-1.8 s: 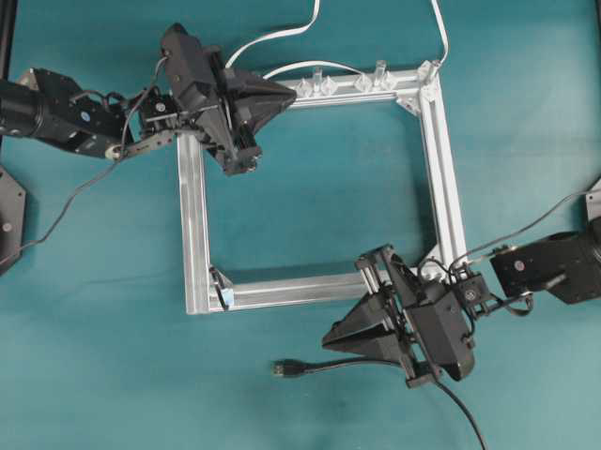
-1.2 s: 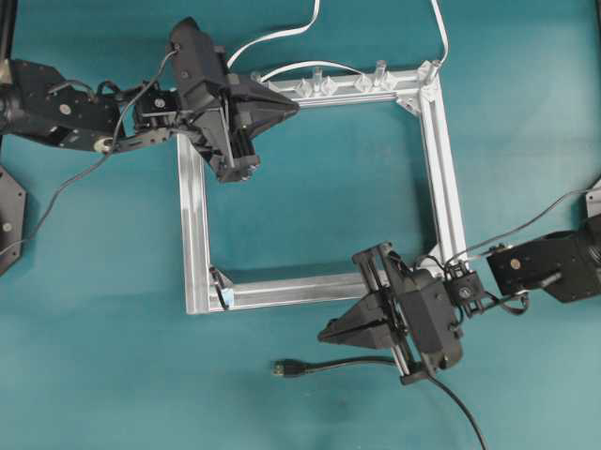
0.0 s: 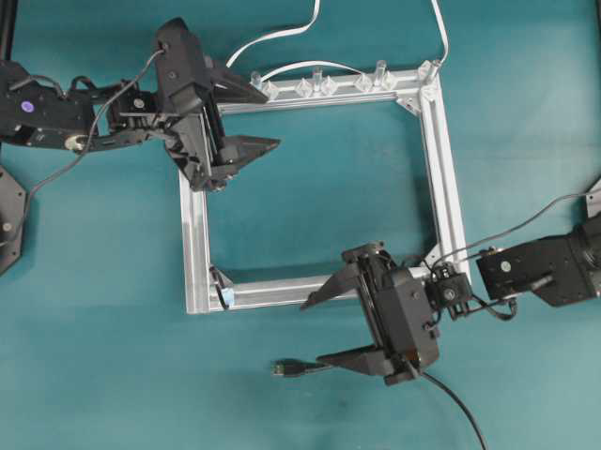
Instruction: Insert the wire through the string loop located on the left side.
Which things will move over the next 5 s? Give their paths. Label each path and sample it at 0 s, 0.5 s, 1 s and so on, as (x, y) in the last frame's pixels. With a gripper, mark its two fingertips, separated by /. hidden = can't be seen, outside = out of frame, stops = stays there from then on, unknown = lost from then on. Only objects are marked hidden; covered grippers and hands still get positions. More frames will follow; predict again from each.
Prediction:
black USB cable: (385, 363) (385, 363) (385, 363) (385, 363) (385, 363) (385, 363) (386, 367) (385, 368) (387, 367) (398, 363) (399, 356)
robot's left gripper: (265, 91)/(282, 150) (245, 110)/(259, 170) (222, 119)/(234, 180) (195, 129)/(206, 190) (177, 132)/(187, 193) (177, 132)/(187, 193) (176, 136)/(186, 197) (176, 136)/(185, 197) (174, 136)/(183, 198) (171, 139)/(178, 200) (172, 146)/(178, 208)
robot's right gripper: (323, 371)/(305, 310) (321, 370)/(306, 308) (318, 384)/(307, 322) (307, 401)/(296, 340) (313, 401)/(301, 342) (316, 399)/(305, 342) (320, 373)/(318, 365) (321, 374)/(320, 366) (320, 376)/(319, 368) (327, 378)/(324, 370) (327, 375)/(324, 366)

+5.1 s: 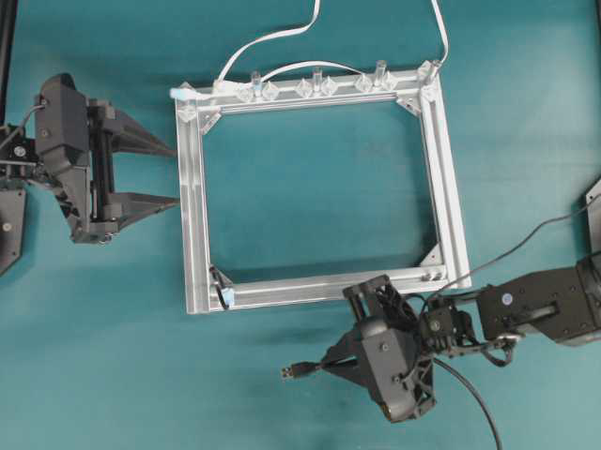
black USB cable: (399, 355) (401, 346) (404, 323) (407, 299) (407, 291) (407, 289) (406, 289) (403, 288) (387, 288) (369, 289) (359, 291)
robot's left gripper: (172, 147)/(178, 209) (172, 147)/(178, 210) (172, 149)/(177, 212) (172, 150)/(177, 213) (172, 150)/(177, 213) (172, 150)/(177, 213) (172, 151)/(177, 213) (172, 151)/(177, 214) (170, 161)/(173, 223) (165, 181)/(164, 244) (160, 203)/(154, 266)
robot's right gripper: (326, 374)/(324, 365) (324, 370)/(322, 361) (311, 332)/(309, 323) (308, 303)/(307, 295) (305, 290)/(304, 281) (304, 289)/(302, 280) (304, 289)/(302, 280) (303, 289)/(301, 280) (278, 290)/(277, 282) (257, 290)/(256, 281) (243, 292)/(242, 284)

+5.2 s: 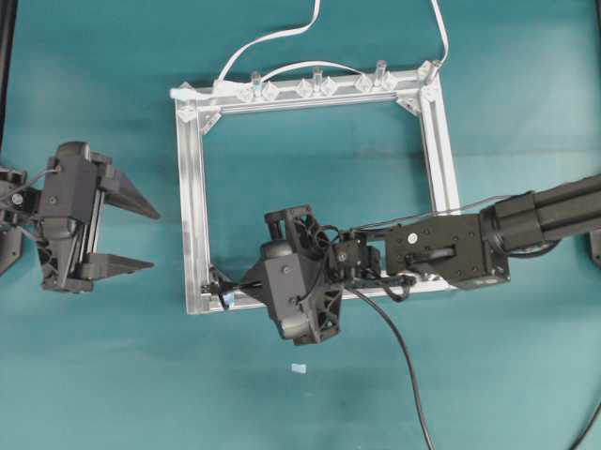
black USB cable: (356, 292) (348, 293) (342, 293) (342, 293) (342, 293) (342, 293) (342, 293) (342, 294) (343, 294) stops
robot's left gripper: (158, 209)/(150, 272) (150, 230)/(136, 293) (151, 234)/(136, 297) (154, 239)/(139, 303) (145, 259)/(133, 322) (176, 270)/(167, 331) (199, 278)/(193, 339) (203, 267)/(198, 328) (207, 270)/(203, 317) (206, 282)/(204, 303) (206, 283)/(204, 303)
robot's right gripper: (241, 293)/(240, 284) (229, 294)/(228, 286) (221, 294)/(220, 286) (221, 294)/(220, 286) (221, 295)/(220, 287) (221, 295)/(220, 287) (221, 295)/(220, 287) (222, 298)/(220, 289) (222, 298)/(221, 290) (219, 299)/(218, 290) (215, 300)/(214, 291)

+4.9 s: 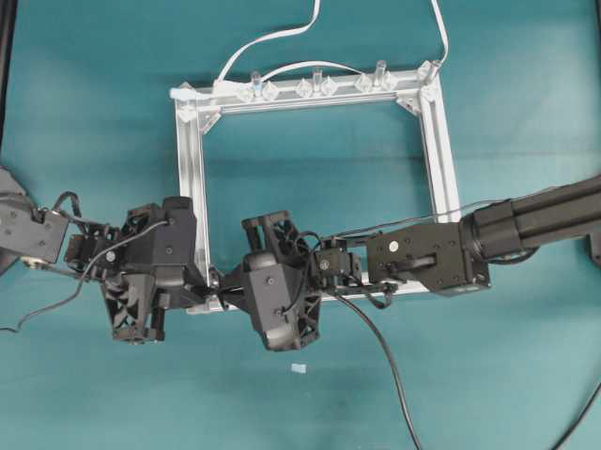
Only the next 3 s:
black USB cable: (342, 299) (342, 299) (343, 298) (338, 306) (332, 321) (332, 340) (332, 359)
robot's left gripper: (206, 283)/(204, 303) (206, 283)/(205, 303) (207, 282)/(205, 303) (194, 282)/(192, 302) (157, 283)/(154, 303) (124, 279)/(121, 299) (118, 278)/(115, 298)
robot's right gripper: (215, 300)/(213, 291) (226, 321)/(220, 274) (231, 329)/(223, 267) stops

